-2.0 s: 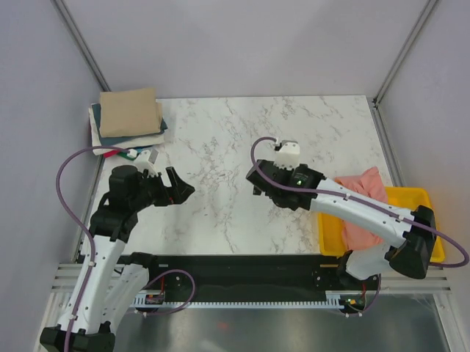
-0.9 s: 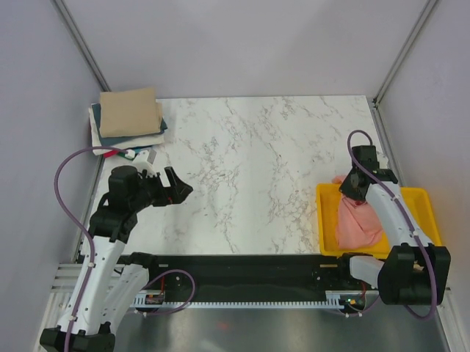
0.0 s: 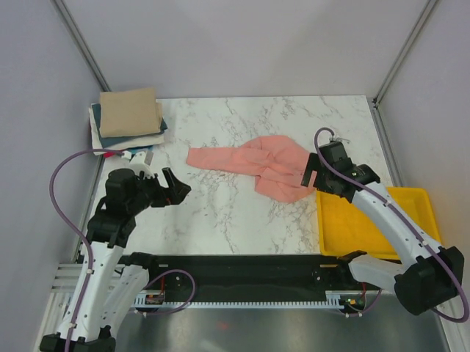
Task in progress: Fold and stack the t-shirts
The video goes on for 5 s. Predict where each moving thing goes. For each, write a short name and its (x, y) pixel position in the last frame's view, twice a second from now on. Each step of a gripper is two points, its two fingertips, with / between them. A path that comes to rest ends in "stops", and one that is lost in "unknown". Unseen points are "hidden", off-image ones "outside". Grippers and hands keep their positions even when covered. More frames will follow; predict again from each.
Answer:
pink t-shirt: (264, 165) (264, 165) (264, 165) (264, 165) (266, 165) (269, 164) (267, 175) (269, 221) (269, 221) (269, 220) (249, 175)
robot's left gripper: (168, 188)/(189, 187) (163, 188)/(184, 184) (158, 187)/(180, 183) (158, 187)/(180, 183) (158, 187)/(180, 183) (156, 187)/(178, 182) (152, 188)/(174, 182) (184, 190)/(203, 185) (205, 193)/(225, 187) (226, 170)/(226, 170) (179, 113)/(179, 113)
robot's right gripper: (306, 180)/(331, 187) (248, 164)/(271, 163) (191, 146)/(210, 139) (181, 158)/(197, 148) (196, 156)/(197, 156) (207, 148)/(207, 148) (348, 119)/(348, 119) (309, 183)/(309, 183) (306, 185)/(306, 185) (308, 184)/(308, 184) (338, 135)/(338, 135)

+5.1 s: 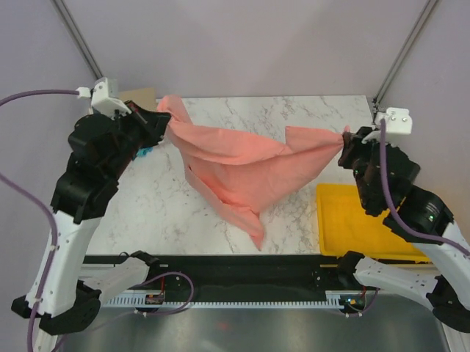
pink t-shirt: (246, 167) (266, 200) (261, 206) (261, 206) (261, 206) (261, 205) (261, 199) (260, 205) (235, 208) (241, 199) (239, 198)
robot's left gripper: (170, 114)/(170, 114) (176, 171)/(197, 164) (179, 198)/(194, 192) (186, 213)/(198, 207) (191, 210)/(197, 207) (191, 196)/(191, 196) (153, 162)/(153, 162) (77, 178)/(77, 178) (141, 101)/(141, 101) (155, 152)/(171, 145) (166, 164)/(181, 156)
robot's right gripper: (346, 132)/(346, 132) (342, 144)/(342, 144) (324, 154)/(324, 154) (317, 157)/(317, 157) (318, 160)/(318, 160) (321, 161)/(321, 161) (364, 152)/(364, 152) (469, 157)/(469, 157) (317, 69)/(317, 69) (275, 98)/(295, 91) (275, 130)/(295, 127)

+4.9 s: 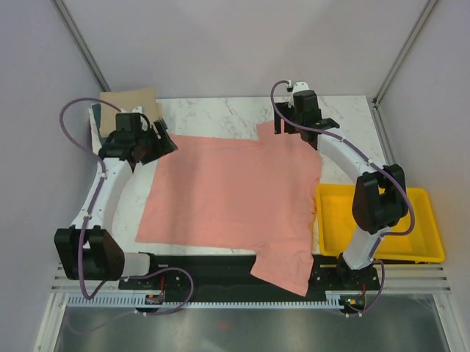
pink t-shirt: (239, 198) (239, 195) (236, 182) (236, 178) stops
robot's left gripper: (160, 155)/(176, 147) (177, 184)/(190, 175) (176, 159)/(187, 150) (162, 150)/(176, 140) (143, 212)/(153, 197) (142, 225)/(151, 211) (145, 215)/(146, 212) (147, 211)/(147, 211) (149, 210)/(149, 210) stops
robot's right gripper: (276, 125)/(297, 122) (265, 145)/(283, 144) (254, 119)/(271, 120) (254, 104)/(273, 105) (264, 150)/(286, 150) (271, 179)/(292, 180) (280, 188)/(303, 192) (276, 232)/(299, 233) (282, 265)/(303, 262) (285, 259)/(304, 255) (297, 255)/(297, 255)

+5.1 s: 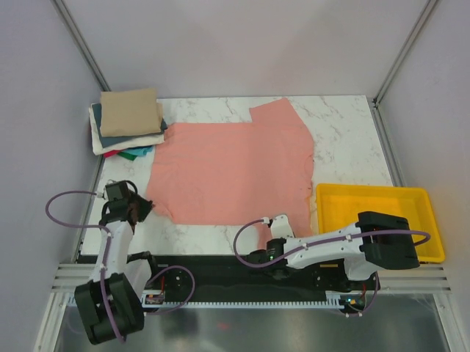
pink t-shirt: (236, 177) (237, 167) (236, 159) (235, 156) (235, 155) (235, 155) (235, 155) (235, 155) (234, 156) (233, 159) (232, 165)
robot's left gripper: (152, 205)/(152, 205) (149, 187)/(149, 187) (151, 172)/(151, 172) (153, 164)/(153, 164) (148, 163)/(158, 153) (149, 192)/(160, 179) (153, 200)/(162, 186) (158, 191)/(158, 191) (133, 182)/(133, 182) (137, 183)/(137, 183) (146, 196)/(146, 196)
robot's right gripper: (294, 255)/(294, 255) (294, 215)/(294, 215) (297, 175)/(297, 175) (296, 155)/(296, 155) (290, 140)/(311, 135) (300, 177)/(317, 176) (299, 191)/(305, 190) (305, 191)/(306, 191) (310, 191)/(311, 191) (319, 180)/(320, 180) (318, 186)/(337, 187)

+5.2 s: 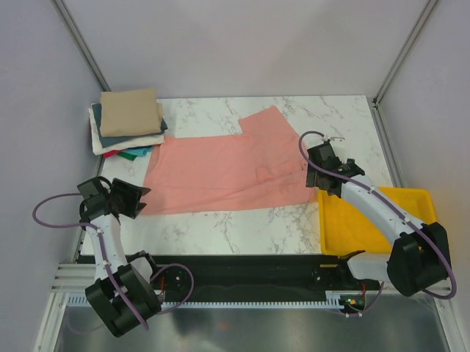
pink t-shirt: (232, 168) (232, 168) (232, 168) (232, 168) (232, 168) (232, 168) (229, 173) (225, 179) (224, 182) stops
robot's left gripper: (144, 203)/(149, 190) (148, 184)/(159, 174) (154, 185)/(166, 177) (160, 187)/(173, 179) (160, 188)/(173, 180) (160, 188)/(172, 182) (163, 206)/(174, 198) (171, 216)/(179, 208) (170, 193)/(180, 185) (175, 143)/(185, 137) (175, 141)/(184, 136)
robot's right gripper: (316, 182)/(342, 185) (276, 139)/(298, 141) (259, 110)/(278, 112) (264, 105)/(281, 107) (269, 108)/(277, 110) (273, 115)/(273, 115) (264, 126)/(264, 126) (295, 156)/(295, 156) (306, 173)/(306, 173) (318, 177)/(318, 177) (317, 177)/(317, 177)

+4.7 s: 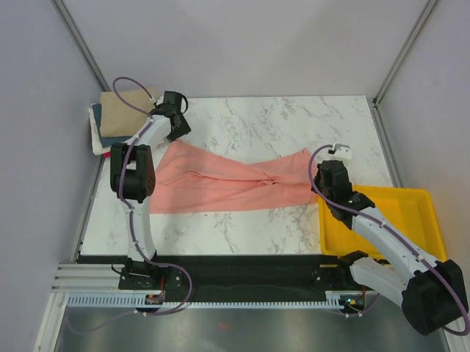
pink t-shirt: (223, 183) (223, 183) (223, 181) (225, 172) (232, 161) (232, 168) (231, 177) (231, 177) (234, 172) (241, 171) (247, 173)
robot's left gripper: (176, 139)/(186, 133) (174, 143)/(183, 138) (181, 139)/(181, 139) (174, 110)/(174, 110) (156, 116)/(156, 116) (159, 135)/(159, 135) (154, 168)/(154, 168) (142, 165)/(157, 153) (176, 178)/(190, 171) (209, 196)/(224, 192) (255, 239)/(272, 238)
robot's right gripper: (317, 177)/(317, 177) (317, 178)/(317, 178) (316, 177)/(316, 177) (305, 125)/(305, 125) (293, 112)/(293, 112) (302, 129)/(302, 129) (309, 173)/(311, 173) (296, 166)/(311, 170) (280, 169)/(293, 175) (269, 121)/(280, 126) (235, 116)/(244, 118)

